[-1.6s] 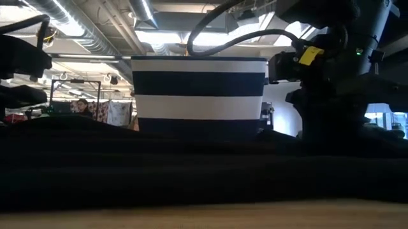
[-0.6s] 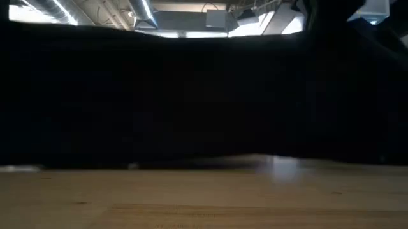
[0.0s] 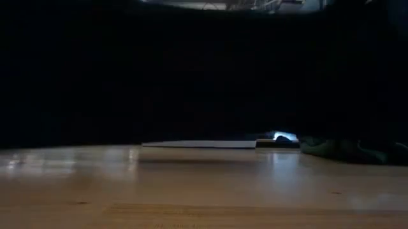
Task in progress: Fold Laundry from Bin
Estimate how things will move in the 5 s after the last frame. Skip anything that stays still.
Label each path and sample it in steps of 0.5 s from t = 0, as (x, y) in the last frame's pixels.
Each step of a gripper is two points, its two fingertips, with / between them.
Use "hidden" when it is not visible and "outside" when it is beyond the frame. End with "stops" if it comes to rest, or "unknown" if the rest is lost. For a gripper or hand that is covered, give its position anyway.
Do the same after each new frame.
black garment: (201, 73) (204, 105) (208, 137) (210, 156) (210, 157) (210, 158) (210, 158) (208, 169) (205, 175) stops
robot's left gripper: outside outside outside outside outside outside (41, 86)/(17, 78) (1, 181)/outside (55, 71)/(40, 62) (43, 165)/(36, 168) (63, 124)/(53, 125)
robot's right gripper: (333, 21)/(331, 23) outside (365, 151)/(357, 149) (334, 13)/(318, 33) outside/(395, 154) outside (342, 74)/(321, 77) (351, 161)/(331, 152) (321, 40)/(301, 51) (363, 166)/(348, 162) (394, 72)/(363, 86)

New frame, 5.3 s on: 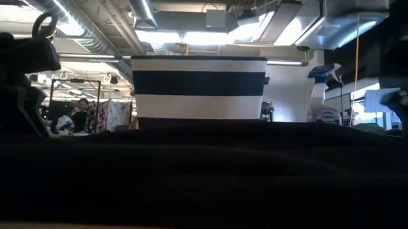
black garment: (204, 176) (204, 176) (204, 176) (204, 176) (204, 176) (205, 175) (212, 165) (224, 149) (229, 134) (226, 130) (214, 127)
robot's left gripper: (44, 151)/(36, 154) (66, 97)/(55, 93) (120, 49)/(107, 32) (183, 122)/(177, 114) (188, 162)/(184, 164) (192, 161)/(189, 163) (193, 160)/(190, 162) (212, 176)/(213, 181) (231, 165)/(233, 170) (126, 103)/(113, 102) (102, 182)/(84, 193)
robot's right gripper: outside (406, 67)/(377, 78) outside outside outside outside (379, 165)/(380, 179) (366, 87)/(366, 89) outside outside outside

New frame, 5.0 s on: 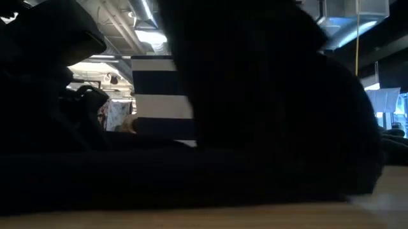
black garment: (214, 127) (174, 127) (140, 127) (116, 133) (108, 132) (106, 130) (104, 129) (102, 127) (100, 128) (100, 134) (101, 136)
robot's left gripper: (102, 182)/(84, 193) (61, 100)/(27, 94) outside outside outside (49, 66)/(21, 57) outside outside (60, 79)/(33, 64) outside outside
robot's right gripper: outside outside outside outside/(38, 23) outside/(56, 43) (30, 11)/(61, 52) outside outside (198, 48)/(217, 53) (209, 76)/(225, 74) (133, 32)/(163, 49)

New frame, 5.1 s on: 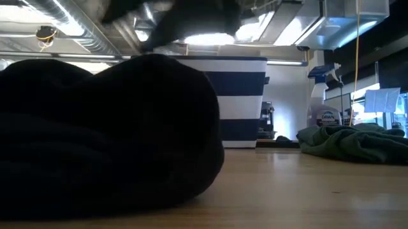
black garment: (101, 136) (102, 139) (145, 128) (178, 135) (167, 137) (141, 114) (175, 127) (209, 141) (222, 151) (216, 159) (214, 161)
robot's left gripper: outside outside (23, 35)/(23, 35) outside (44, 8)/outside outside outside (115, 31)/(114, 19) (97, 111)/(92, 109) (82, 156)/(76, 154) (78, 157)/(78, 157)
robot's right gripper: (102, 7)/(137, 37) (140, 94)/(149, 89) outside (274, 16)/(275, 16) (165, 38)/(166, 39) outside outside outside (252, 49)/(252, 49) (253, 86)/(261, 88) (251, 46)/(255, 49)

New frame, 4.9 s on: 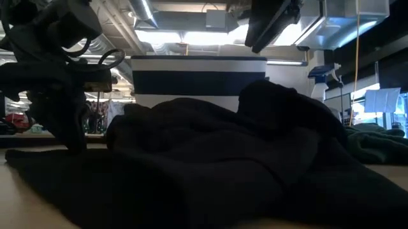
black garment: (214, 162) (214, 158) (147, 114) (115, 114) (108, 114) (113, 113) (133, 99) (206, 88) (223, 86) (229, 83) (226, 86)
robot's left gripper: (78, 159)/(77, 159) (99, 89)/(99, 89) outside outside outside outside (117, 17)/(115, 9) outside (232, 5)/outside (251, 23)/(259, 11) outside
robot's right gripper: (246, 41)/(252, 46) (271, 10)/(275, 17) (284, 47)/(288, 54) (241, 96)/(243, 98) (204, 134)/(210, 135) (205, 79)/(205, 79) outside outside outside outside outside

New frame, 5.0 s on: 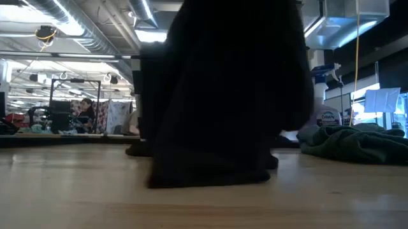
black garment: (226, 86) (134, 99) (118, 105) (118, 104) (118, 104) (138, 94) (162, 81) (175, 78) (179, 80) (184, 82) (198, 105)
robot's right gripper: outside outside (236, 4)/(237, 12) (179, 51)/(180, 64) (168, 81)/(170, 86) outside outside outside outside outside outside

